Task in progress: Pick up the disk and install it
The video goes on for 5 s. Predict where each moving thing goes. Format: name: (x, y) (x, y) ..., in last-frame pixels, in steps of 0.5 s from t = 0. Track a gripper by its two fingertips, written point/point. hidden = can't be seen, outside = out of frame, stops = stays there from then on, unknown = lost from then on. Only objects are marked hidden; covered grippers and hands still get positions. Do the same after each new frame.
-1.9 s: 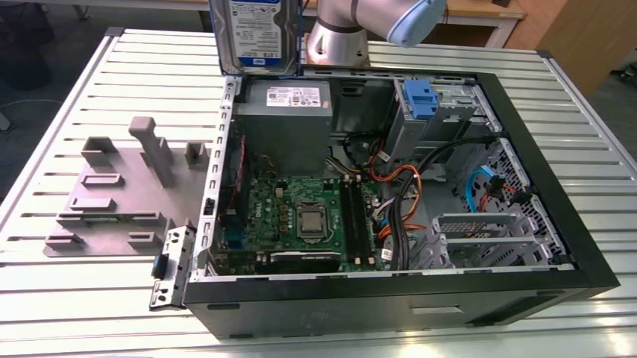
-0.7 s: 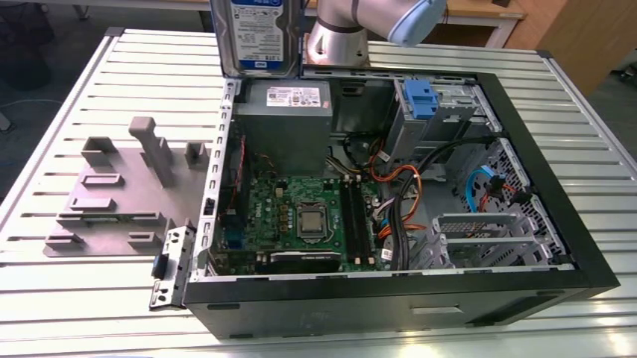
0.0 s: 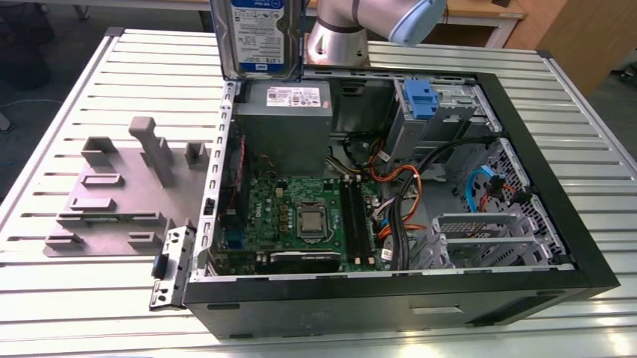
hard disk in blue caddy: (259, 23) (259, 24) (259, 24) (260, 25) (263, 28) (265, 30) (267, 32) (268, 34) (270, 37) stops
robot gripper: outside outside outside outside (264, 2)/(265, 0) (265, 4)/(266, 1) (267, 6)/(268, 2) (269, 9)/(270, 5) (271, 11)/(272, 7) stops

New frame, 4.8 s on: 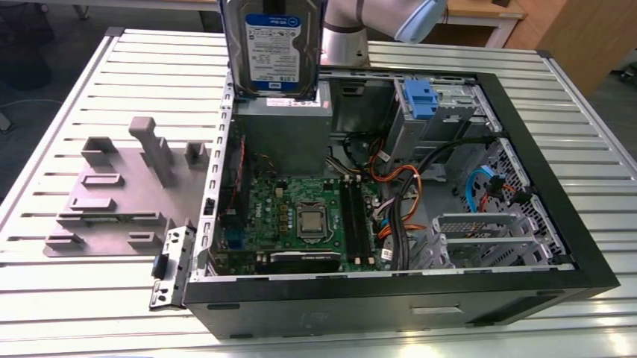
hard disk in blue caddy: (273, 41) (274, 41) (275, 42) (275, 42) (277, 43) (279, 45) (281, 47) (283, 48) (285, 50) stops
robot gripper: (274, 14)/(275, 10) (275, 15)/(276, 11) (276, 16)/(277, 12) (277, 17)/(278, 13) (279, 18)/(280, 14) (281, 19)/(282, 15) (283, 21)/(284, 17) (286, 23)/(287, 19) (288, 25)/(289, 20) stops

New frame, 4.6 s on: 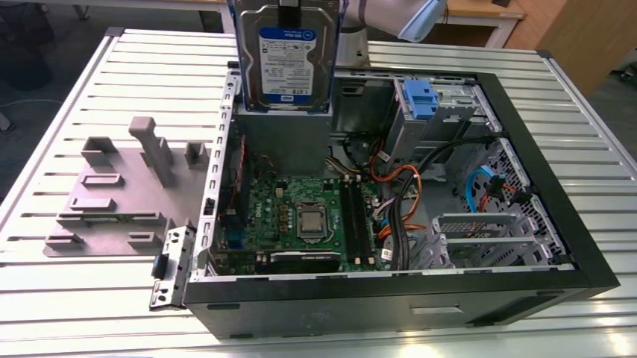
hard disk in blue caddy: (287, 52) (287, 52) (287, 53) (289, 55) (291, 56) (293, 58) (295, 60) (297, 62) (301, 67) (305, 71) (309, 75)
robot gripper: (290, 27)/(291, 22) (290, 28)/(291, 23) (290, 29)/(291, 24) (292, 30)/(293, 25) (294, 31)/(295, 26) (297, 34)/(297, 29) (300, 36)/(300, 31) (302, 39)/(302, 34) (306, 44)/(306, 38) (310, 49)/(310, 43) (314, 54)/(314, 48)

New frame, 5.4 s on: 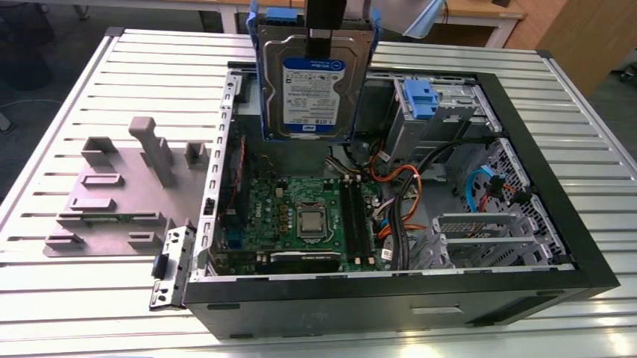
hard disk in blue caddy: (312, 79) (313, 81) (314, 83) (315, 86) (317, 88) (318, 93) (319, 97) (321, 102) (322, 106) (323, 110) (324, 113)
robot gripper: (317, 58)/(317, 52) (319, 60)/(319, 54) (320, 62)/(320, 56) (321, 65)/(321, 59) (323, 68)/(323, 62) (324, 72)/(324, 66) (326, 77)/(326, 70) (327, 82)/(327, 75) (329, 86)/(329, 79) (330, 90)/(330, 83) (330, 94)/(330, 87)

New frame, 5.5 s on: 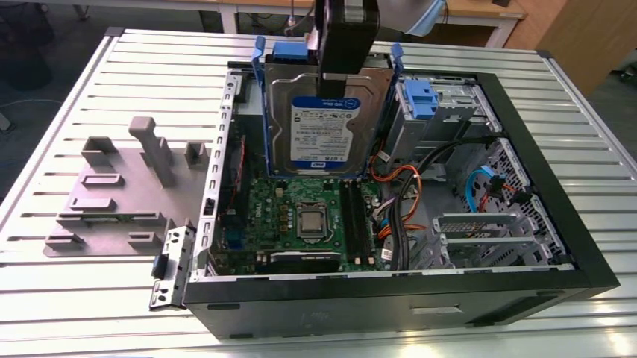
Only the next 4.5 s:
hard disk in blue caddy: (324, 116) (336, 117) (347, 117) (359, 117) (367, 117) (371, 117) (372, 116) (375, 118) (381, 123) (387, 131)
robot gripper: (331, 97)/(331, 91) (344, 98)/(344, 91) (357, 98)/(356, 91) (370, 98)/(369, 92) (379, 98)/(378, 92) (383, 98)/(382, 91) (384, 97)/(383, 90) (387, 99)/(386, 92) (393, 105)/(392, 98) (402, 114)/(400, 107)

